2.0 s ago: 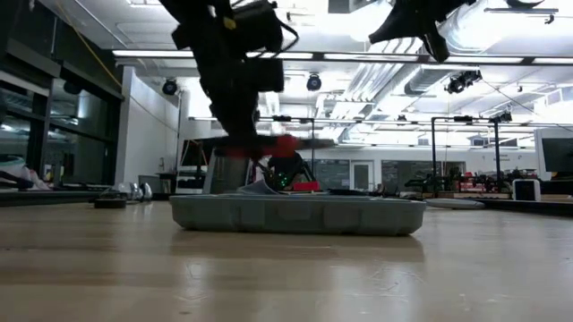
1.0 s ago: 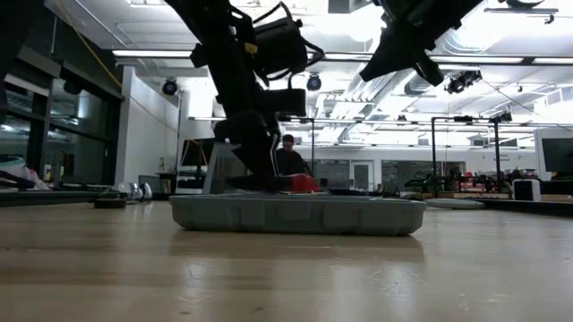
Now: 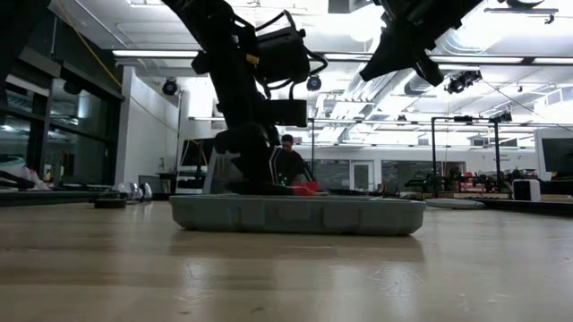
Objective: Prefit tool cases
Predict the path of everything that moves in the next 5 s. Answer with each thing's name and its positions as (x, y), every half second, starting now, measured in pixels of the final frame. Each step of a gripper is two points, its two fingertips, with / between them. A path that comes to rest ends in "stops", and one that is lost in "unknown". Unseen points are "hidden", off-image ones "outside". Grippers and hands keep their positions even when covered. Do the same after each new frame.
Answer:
robot's left gripper: (275, 200)/(274, 202) (273, 197)/(272, 199) (261, 155)/(263, 152) (225, 106)/(228, 99) (209, 122)/(212, 114) (212, 122)/(215, 115) (213, 123)/(216, 118) (211, 131)/(216, 127) (162, 151)/(169, 150) (147, 167)/(155, 168) (136, 189)/(148, 191)
robot's right gripper: (363, 78)/(363, 78) (362, 84)/(362, 84) (351, 102)/(351, 102) (303, 165)/(303, 165) (304, 187)/(304, 187) (299, 166)/(299, 166) (301, 180)/(301, 180) (322, 49)/(322, 49) (401, 57)/(401, 57) (401, 90)/(401, 90) (398, 104)/(398, 104)

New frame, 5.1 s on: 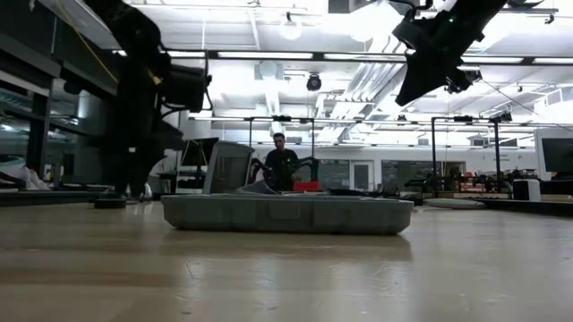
black tape roll: (110, 203) (110, 203) (111, 203) (148, 187) (218, 164) (250, 165) hidden hidden hidden hidden hidden
robot's left gripper: (123, 195)/(136, 197) (117, 200)/(130, 203) (105, 216)/(115, 217) (127, 210)/(128, 210) (236, 154)/(236, 154) (263, 189)/(263, 189) (253, 197)/(254, 196) (252, 197)/(257, 195) (253, 193)/(261, 188) (241, 159)/(249, 155) (224, 190)/(231, 186)
robot's right gripper: (398, 105)/(398, 105) (398, 105)/(398, 105) (399, 105)/(399, 105) (399, 105)/(399, 105) (397, 108)/(397, 108) (388, 121)/(388, 121) (388, 121)/(388, 121) (388, 121)/(388, 121) (378, 114)/(378, 114) (342, 121)/(342, 121) (274, 155)/(274, 155)

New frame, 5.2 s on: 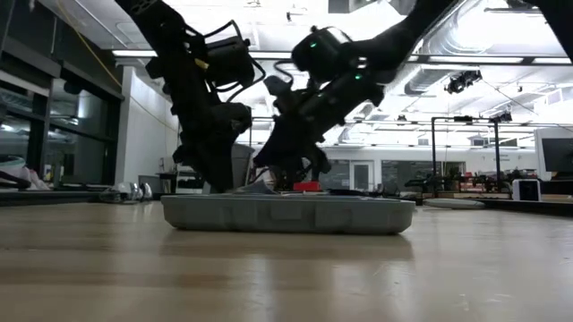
gray plastic tool case: (288, 214) (290, 214) (292, 215) (301, 216) (306, 217) stops
robot's left gripper: (223, 193)/(230, 189) (216, 204)/(223, 201) (229, 184)/(236, 180) (234, 211)/(240, 207) (238, 203)/(244, 198) (244, 162)/(250, 157) (244, 160)/(250, 156) (245, 160)/(250, 156) (245, 160)/(251, 155) (245, 159)/(251, 155) (259, 147)/(265, 144)
robot's right gripper: (257, 162)/(257, 162) (253, 197)/(253, 197) (255, 174)/(255, 174) (262, 203)/(262, 203) (263, 167)/(263, 167) (291, 129)/(291, 129) (316, 114)/(316, 114) (319, 116)/(319, 116) (329, 123)/(329, 123) (340, 119)/(340, 119) (336, 171)/(336, 171)

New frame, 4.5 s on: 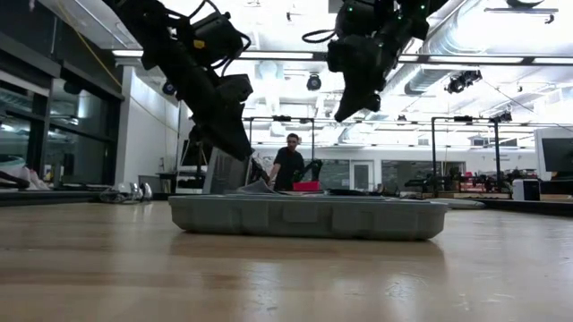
gray plastic tool case: (307, 217) (307, 217) (307, 217) (307, 217) (307, 217) (307, 217) (309, 217) (313, 215) (306, 215) (299, 215) (294, 216)
red tape measure with black strap: hidden hidden hidden hidden (442, 208) (455, 208) (463, 208) stops
robot's left gripper: (245, 159)/(251, 155) (259, 147)/(265, 144) (260, 147)/(268, 141) (250, 156)/(257, 151) (242, 162)/(248, 158) (242, 161)/(248, 158) (225, 200)/(231, 196) (213, 215)/(218, 212) (193, 197)/(198, 195) (219, 156)/(224, 150) (261, 74)/(264, 62)
robot's right gripper: (340, 119)/(340, 119) (336, 171)/(336, 171) (324, 186)/(324, 186) (361, 208)/(361, 208) (405, 209)/(405, 209) (413, 165)/(413, 165) (407, 202)/(407, 202) (363, 211)/(363, 211) (363, 201)/(363, 201) (359, 187)/(359, 187) (401, 173)/(401, 173)

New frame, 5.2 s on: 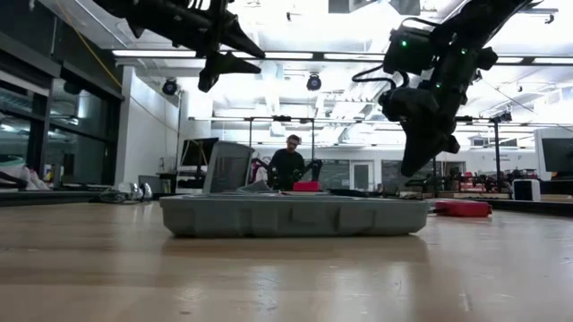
red tape measure with black strap: (463, 208) (463, 208) (463, 208) (432, 208) (356, 188) hidden hidden hidden (406, 201) hidden hidden
robot's left gripper: (261, 71)/(265, 58) (262, 69)/(266, 56) (262, 69)/(266, 56) (262, 69)/(266, 57) (261, 70)/(265, 58) (257, 79)/(261, 67) (252, 85)/(256, 73) (250, 88)/(254, 77) (249, 91)/(254, 81) (249, 91)/(254, 82) (245, 97)/(249, 87)
robot's right gripper: (406, 175)/(407, 176) (398, 174)/(403, 179) (398, 217)/(404, 217) (372, 199)/(372, 199) (338, 145)/(338, 145) (350, 147)/(350, 147) (381, 193)/(381, 193) (394, 193)/(394, 193) (415, 155)/(415, 155) (428, 164)/(430, 165) (426, 178)/(442, 193)

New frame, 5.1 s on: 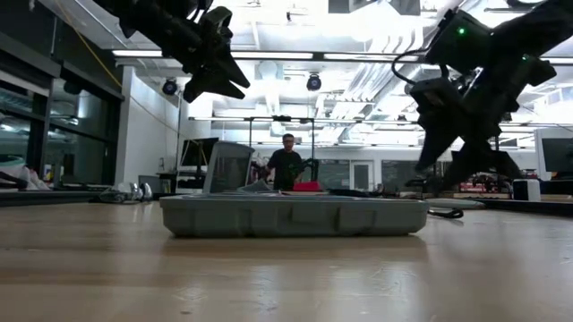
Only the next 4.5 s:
robot's left gripper: (244, 97)/(249, 88) (244, 97)/(249, 88) (244, 97)/(249, 88) (244, 98)/(249, 89) (244, 98)/(249, 89) (244, 98)/(249, 89) (248, 93)/(253, 84) (247, 94)/(252, 85) (229, 113)/(234, 106) (182, 141)/(186, 136)
robot's right gripper: (421, 174)/(438, 191) (402, 165)/(419, 183) (385, 154)/(400, 172) (381, 148)/(401, 174) (372, 125)/(388, 160) (365, 119)/(383, 156) (387, 153)/(408, 167) (401, 200)/(412, 203) (397, 215)/(408, 215) (387, 198)/(402, 201)

